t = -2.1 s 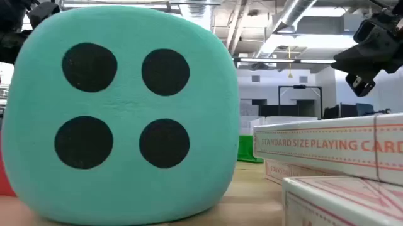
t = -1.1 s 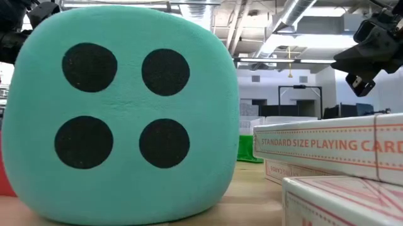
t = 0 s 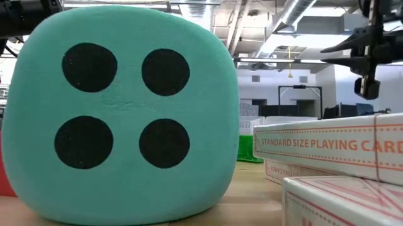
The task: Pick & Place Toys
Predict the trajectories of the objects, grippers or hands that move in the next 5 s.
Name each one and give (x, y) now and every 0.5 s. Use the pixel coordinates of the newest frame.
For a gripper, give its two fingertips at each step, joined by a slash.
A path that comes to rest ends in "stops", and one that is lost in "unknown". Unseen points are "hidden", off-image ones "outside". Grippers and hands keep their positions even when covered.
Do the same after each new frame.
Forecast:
robot's left gripper: (114, 25)/outside (124, 42)/(120, 2) (170, 59)/(181, 21) (174, 58)/(187, 36) (168, 73)/(181, 57) (166, 78)/(180, 59) (169, 79)/(183, 58) (175, 96)/(181, 87) (176, 109)/(176, 109) (179, 119)/(179, 119) (183, 121)/(183, 121)
robot's right gripper: (320, 54)/(320, 60) (317, 60)/(317, 67) (317, 57)/(317, 63) (321, 51)/(319, 56) (312, 54)/(304, 72) (300, 65)/(291, 85) (290, 63)/(291, 96) stops

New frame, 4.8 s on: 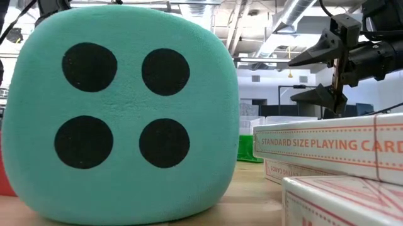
robot's left gripper: (182, 123)/(182, 123) (183, 121)/(183, 121) (183, 121)/(183, 121) (184, 119)/(184, 119) (187, 115)/(187, 115) (189, 108)/(189, 108) (194, 97)/(194, 97) (194, 98)/(194, 98) (194, 98)/(194, 98) (193, 94)/(193, 94) (157, 90)/(157, 90)
robot's right gripper: (288, 66)/(290, 98) (287, 66)/(290, 99) (289, 66)/(290, 99) (297, 67)/(289, 95) (301, 76)/(287, 92) (286, 93)/(278, 104) (236, 104)/(233, 113) (229, 113)/(233, 117) (222, 123)/(227, 122) (209, 116)/(212, 115) (213, 125)/(215, 122)

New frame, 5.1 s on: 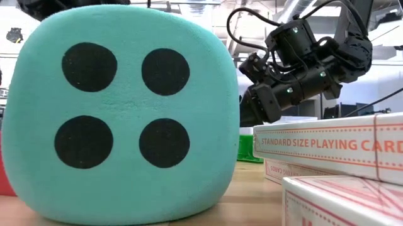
robot's left gripper: (159, 98)/(159, 98) (172, 121)/(172, 121) (182, 114)/(182, 114) (172, 129)/(172, 129) (175, 125)/(175, 125) (177, 124)/(177, 124) (176, 125)/(176, 125) (171, 130)/(171, 130) (171, 131)/(171, 131) (175, 127)/(175, 127) (175, 126)/(175, 126)
robot's right gripper: (213, 124)/(215, 122) (212, 124)/(215, 122) (212, 124)/(215, 121) (212, 124)/(215, 121) (212, 124)/(215, 121) (212, 126)/(217, 120) (214, 124)/(212, 121) (214, 128)/(216, 125) (216, 135)/(221, 128) (194, 110)/(196, 110) (191, 113)/(195, 120)

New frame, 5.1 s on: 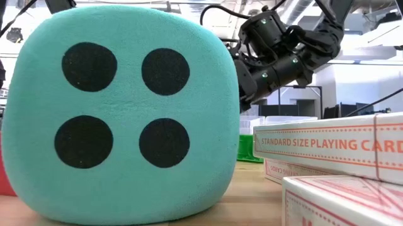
robot's left gripper: (175, 125)/(175, 125) (161, 138)/(161, 138) (149, 146)/(149, 146) (137, 144)/(137, 144) (152, 143)/(152, 143) (145, 147)/(145, 147) (152, 141)/(152, 141) (158, 138)/(158, 138) (150, 143)/(150, 143) (166, 132)/(166, 132) (162, 135)/(162, 135)
robot's right gripper: (191, 112)/(196, 121) (192, 114)/(201, 126) (190, 113)/(210, 125) (187, 113)/(207, 119) (189, 117)/(206, 123) (204, 136)/(218, 133) (204, 137)/(218, 132) (204, 137)/(217, 131) (201, 136)/(207, 131) (202, 136)/(206, 133) (216, 151)/(226, 146)

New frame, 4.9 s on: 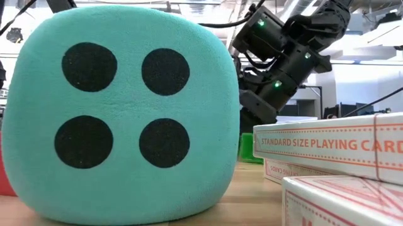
robot's left gripper: (162, 135)/(162, 135) (161, 134)/(161, 134) (162, 134)/(162, 134) (160, 134)/(160, 134) (161, 134)/(161, 134) (161, 134)/(161, 134) (166, 129)/(166, 129) (164, 130)/(164, 130) (163, 132)/(163, 132) (113, 138)/(113, 138) (98, 135)/(98, 135)
robot's right gripper: (219, 153)/(227, 148) (208, 143)/(222, 140) (200, 134)/(213, 137) (209, 144)/(227, 144) (210, 145)/(222, 146) (204, 139)/(216, 143) (193, 126)/(208, 132) (185, 114)/(199, 121) (186, 114)/(197, 121) (184, 111)/(195, 119) (175, 61)/(189, 75)

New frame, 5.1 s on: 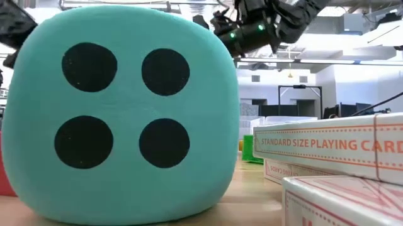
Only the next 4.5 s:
robot's left gripper: (91, 139)/(91, 139) (130, 104)/(130, 104) (140, 98)/(140, 98) (143, 90)/(143, 90) (143, 89)/(143, 89) (143, 89)/(143, 89) (146, 55)/(146, 55) outside (148, 33)/(148, 33) (154, 41)/(154, 41)
robot's right gripper: (179, 53)/(194, 67) (196, 70)/(209, 77) (203, 91)/(211, 94) (197, 94)/(205, 97) (195, 90)/(203, 95) (195, 81)/(204, 87) (183, 25)/(190, 49) outside/(196, 27) (249, 52)/(275, 83) (279, 95)/(315, 105)

